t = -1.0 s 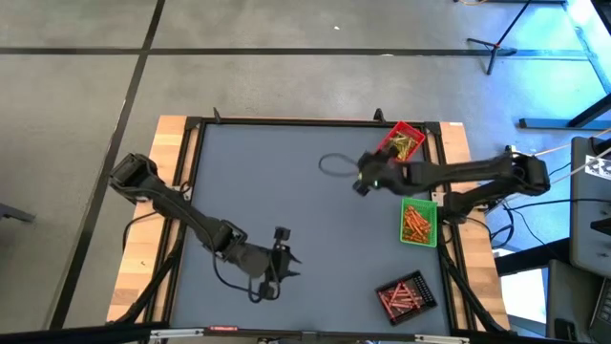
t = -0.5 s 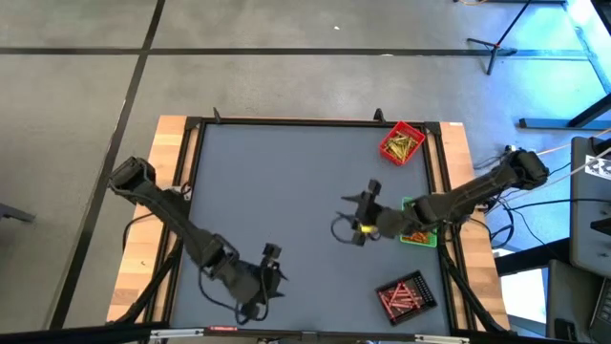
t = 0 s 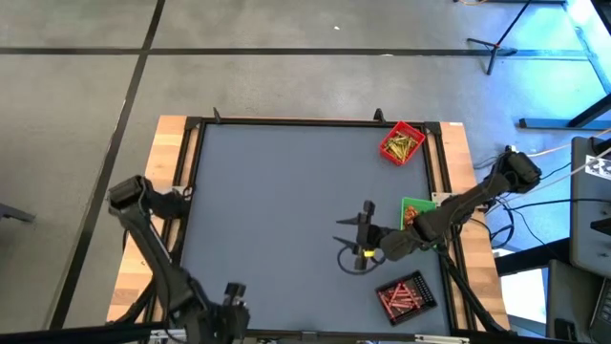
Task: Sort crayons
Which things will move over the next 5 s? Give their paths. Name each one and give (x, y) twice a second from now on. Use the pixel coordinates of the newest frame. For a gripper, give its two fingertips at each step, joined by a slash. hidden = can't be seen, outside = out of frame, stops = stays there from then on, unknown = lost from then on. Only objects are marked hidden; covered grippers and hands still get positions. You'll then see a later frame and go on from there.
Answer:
red crayon: hidden hidden hidden hidden hidden (305, 288) (322, 286) (321, 276) (320, 268) (324, 264) (335, 253)
robot's left gripper: (250, 319)/(246, 333) (225, 328)/(225, 341) (223, 318)/(223, 330) (225, 325)/(225, 326) (254, 317)/(254, 318) (302, 283)/(302, 284) (327, 284)/(326, 284) (316, 280)/(316, 280) (325, 262)/(325, 263) (323, 265)/(323, 269) (301, 269)/(299, 279)
robot's right gripper: (334, 236)/(336, 222) (333, 241)/(335, 227) (333, 241)/(335, 227) (333, 241)/(336, 227) (330, 258)/(330, 242) (324, 271)/(321, 250) (330, 292)/(322, 275) (329, 289)/(321, 273) (322, 278)/(318, 264) (319, 266)/(319, 264) (325, 254)/(325, 253)

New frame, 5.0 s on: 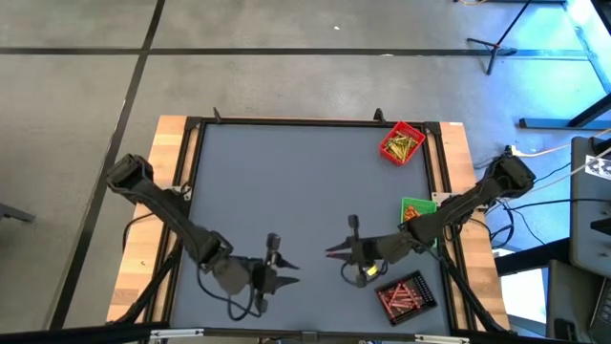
red crayon: (335, 253) (358, 270) (380, 287) (390, 294) (395, 289) stops
robot's left gripper: (301, 269)/(299, 279) (299, 269)/(297, 279) (299, 269)/(297, 279) (301, 266)/(299, 275) (307, 241)/(305, 249) (281, 197)/(280, 206) (260, 197)/(260, 197) (248, 202)/(248, 202) (243, 201)/(243, 201) stops
robot's right gripper: (325, 254)/(325, 253) (359, 272)/(359, 271) (394, 292)/(394, 290) (398, 292)/(399, 283) (363, 252)/(363, 247) (350, 212)/(350, 211) (366, 190)/(366, 190) (377, 188)/(377, 188) (384, 190)/(384, 190) stops

